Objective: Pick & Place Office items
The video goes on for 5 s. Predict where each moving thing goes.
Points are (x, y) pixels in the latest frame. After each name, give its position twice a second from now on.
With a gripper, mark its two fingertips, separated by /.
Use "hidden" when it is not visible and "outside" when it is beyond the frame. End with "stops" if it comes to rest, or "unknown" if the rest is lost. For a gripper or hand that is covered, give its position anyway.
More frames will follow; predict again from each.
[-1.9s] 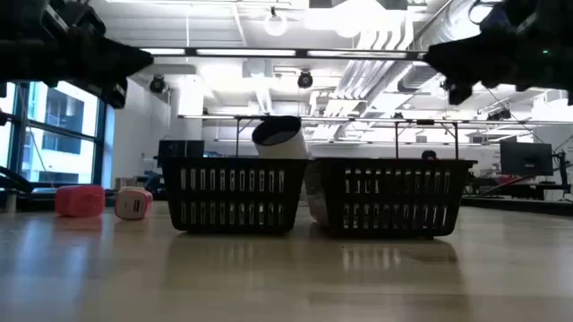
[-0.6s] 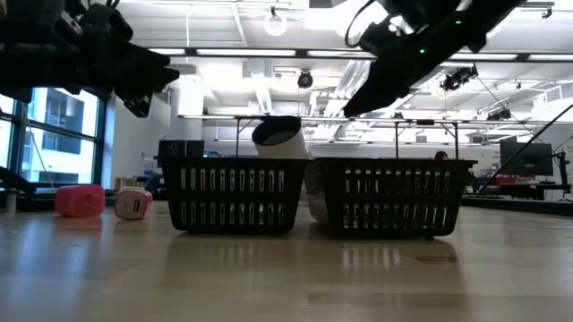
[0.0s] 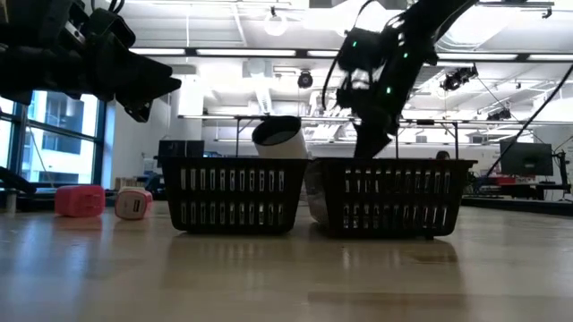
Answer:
robot's left gripper: (180, 85)/(172, 74) (179, 86)/(172, 75) (179, 85)/(172, 75) (179, 86)/(171, 76) (178, 85)/(170, 74) (178, 84)/(170, 73) (178, 83)/(170, 72) (183, 88)/(177, 79) (198, 97)/(193, 88) (239, 83)/(233, 72) (258, 57)/(254, 45)
robot's right gripper: (357, 170)/(362, 169) (363, 183)/(368, 182) (365, 194)/(370, 194) (366, 210)/(370, 207) (368, 211)/(373, 208) (374, 210)/(375, 210) (371, 192)/(372, 192) (322, 109)/(322, 110) (287, 81)/(287, 83) (261, 74)/(262, 76) (264, 73)/(264, 76)

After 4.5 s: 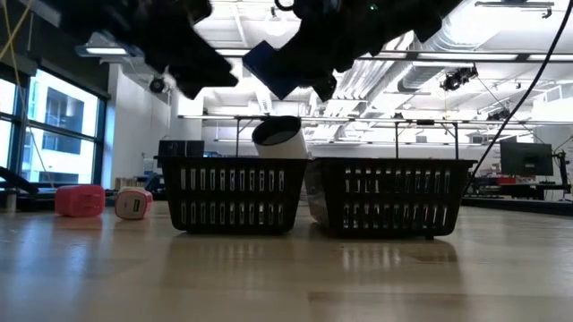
blue charger: (273, 70) (273, 68) (274, 65) (274, 63) (271, 67) (265, 83) (257, 108) (250, 134) (242, 158) (243, 166) (240, 166)
robot's left gripper: (239, 83)/(233, 72) (258, 57)/(254, 45) (261, 59)/(258, 47) (259, 61)/(257, 56) (257, 63)/(255, 58) (245, 83)/(242, 79) (241, 106)/(239, 104) (237, 138)/(235, 135) (236, 154)/(234, 152) (236, 160)/(235, 158) (233, 159)/(231, 157)
robot's right gripper: (261, 74)/(262, 76) (264, 73)/(264, 76) (262, 70)/(262, 72) (262, 69)/(262, 72) (261, 62)/(262, 73) (268, 67)/(271, 88) (327, 70)/(328, 83) (350, 103)/(350, 109) (366, 144)/(366, 143) (359, 138)/(358, 137) (357, 136)/(357, 136)

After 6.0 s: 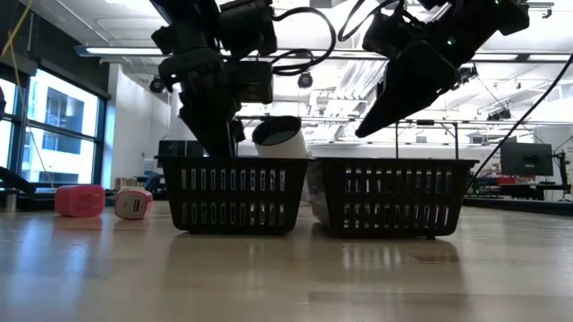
robot's left gripper: (229, 177)/(226, 174) (233, 176)/(230, 171) (248, 152)/(244, 144) (247, 84)/(244, 78) (228, 105)/(224, 100) (225, 103)/(216, 97) (199, 88)/(188, 84) (182, 32)/(168, 18) (182, 54)/(168, 42) (183, 62)/(169, 50) (183, 63)/(169, 50)
robot's right gripper: (357, 135)/(356, 136) (357, 136)/(357, 136) (359, 137)/(358, 138) (352, 134)/(351, 134) (320, 114)/(326, 124) (323, 124)/(334, 135) (341, 157)/(352, 166) (344, 161)/(356, 167) (346, 186)/(359, 192) (332, 186)/(345, 191) (334, 208)/(349, 212)

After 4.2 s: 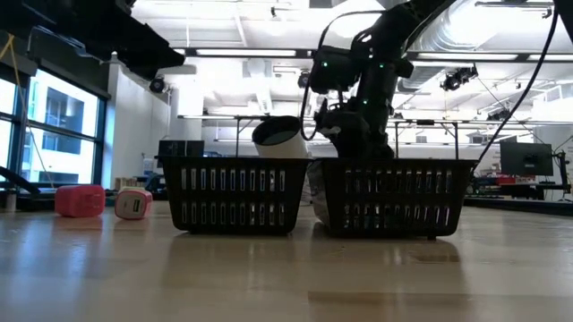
red charger: hidden hidden hidden hidden hidden (294, 76) (289, 72) (288, 73) (286, 75) (285, 74) (282, 68)
robot's left gripper: (182, 60)/(168, 48) (183, 62)/(169, 50) (182, 65)/(168, 52) (179, 70)/(166, 57) (183, 73)/(172, 60) (218, 72)/(215, 56) (249, 73)/(249, 55) (262, 48)/(263, 28) (271, 61)/(274, 43) (268, 75)/(273, 59) (264, 84)/(271, 70)
robot's right gripper: (341, 189)/(354, 194) (331, 188)/(345, 192) (333, 214)/(349, 217) (336, 213)/(346, 215) (305, 129)/(314, 136) (288, 82)/(297, 84) (282, 64)/(292, 65) (269, 72)/(281, 71) (272, 74)/(284, 72) (272, 75)/(285, 73) (269, 65)/(282, 63)

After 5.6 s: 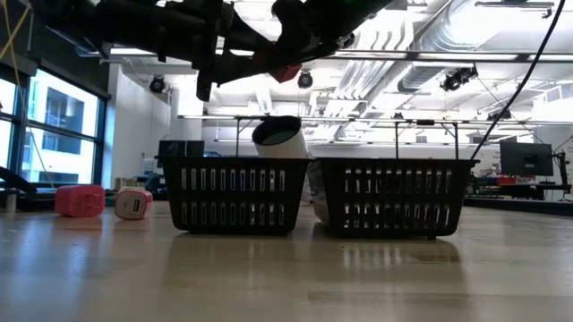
red charger: (278, 60) (278, 60) (277, 62) (276, 65) (277, 67) (273, 77) (258, 74) (258, 65) (266, 60) (274, 57) (279, 55)
robot's left gripper: (270, 69)/(276, 53) (271, 67)/(276, 54) (271, 67)/(276, 55) (270, 70)/(275, 60) (272, 70)/(275, 62) (267, 83)/(268, 77) (248, 76)/(245, 69) (250, 68)/(246, 61) (255, 62)/(251, 54) (270, 59)/(266, 51) (270, 58)/(267, 50)
robot's right gripper: (266, 63)/(279, 62) (265, 63)/(278, 62) (265, 65)/(279, 63) (261, 66)/(279, 64) (279, 31)/(293, 36) (305, 59)/(314, 63) (288, 28)/(290, 51) (280, 16)/(281, 45) (270, 24)/(274, 52) (269, 33)/(272, 59) (270, 36)/(271, 54)

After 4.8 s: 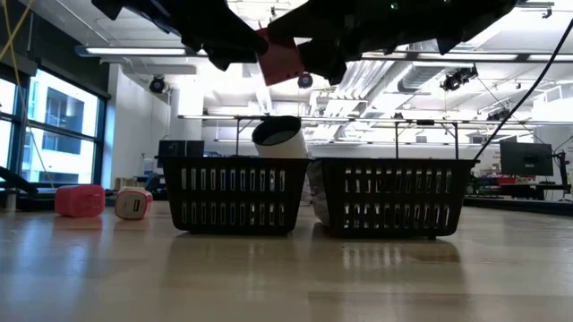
red charger: (279, 55) (279, 55) (277, 53) (300, 54) (338, 58) (355, 89) (354, 126) (354, 147) (357, 159) (360, 169) (364, 167)
robot's left gripper: (270, 58)/(267, 50) (270, 59)/(266, 50) (271, 58)/(266, 48) (262, 48)/(257, 38) (224, 41)/(216, 29) (219, 34)/(210, 20) stops
robot's right gripper: (269, 32)/(272, 57) (270, 40)/(271, 49) (270, 35)/(270, 45) (275, 28)/(277, 37) (325, 38)/(326, 45) (352, 77)/(351, 85) (345, 118)/(345, 126) (347, 129)/(347, 136) (351, 148)/(351, 154) (353, 155)/(353, 160) (353, 156)/(353, 162)

